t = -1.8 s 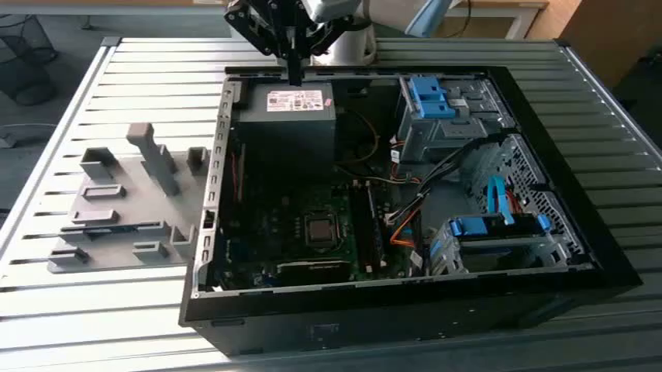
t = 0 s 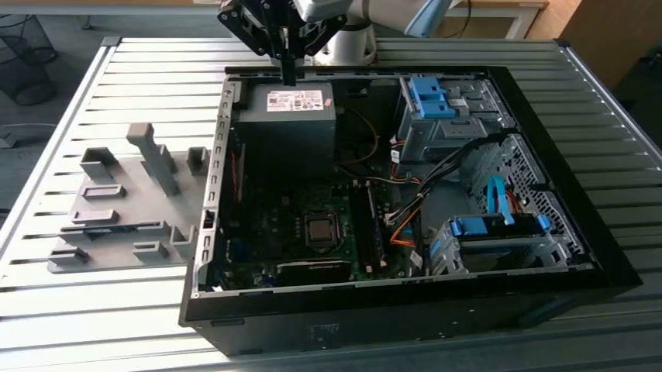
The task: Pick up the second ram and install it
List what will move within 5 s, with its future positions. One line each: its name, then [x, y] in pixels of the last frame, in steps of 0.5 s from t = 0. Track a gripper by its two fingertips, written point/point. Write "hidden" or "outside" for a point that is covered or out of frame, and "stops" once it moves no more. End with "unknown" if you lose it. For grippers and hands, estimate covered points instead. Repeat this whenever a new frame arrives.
gripper: [291, 85]/[291, 85] [289, 85]/[289, 85] [287, 85]/[287, 85] [285, 85]/[285, 85] [284, 86]/[284, 86] [283, 86]/[283, 86] [282, 86]/[282, 86] [281, 86]/[280, 86] [279, 86]/[279, 86] [276, 86]/[276, 86] [272, 86]/[272, 86]

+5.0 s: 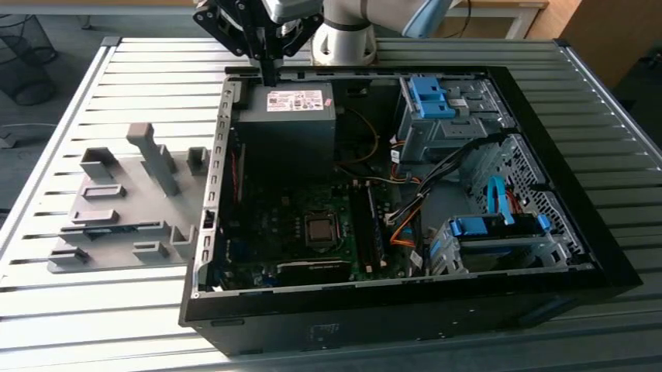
gripper: [272, 86]/[272, 86] [268, 86]/[267, 86] [261, 86]/[261, 86] [254, 87]/[253, 87] [246, 87]/[246, 87] [245, 88]/[245, 87] [243, 88]/[243, 88] [241, 88]/[241, 88] [239, 88]/[239, 88] stops

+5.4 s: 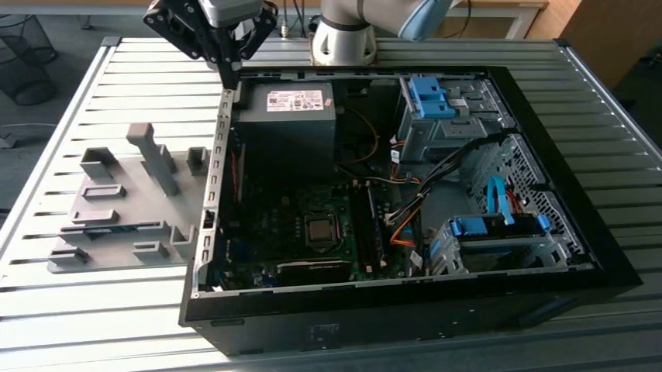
gripper: [234, 88]/[234, 88] [231, 88]/[231, 88] [228, 89]/[228, 89] [223, 91]/[223, 91] [217, 97]/[217, 97] [213, 100]/[213, 100] [210, 103]/[209, 103] [205, 105]/[205, 105] [200, 108]/[200, 108] [197, 110]/[197, 110] [195, 110]/[194, 110]

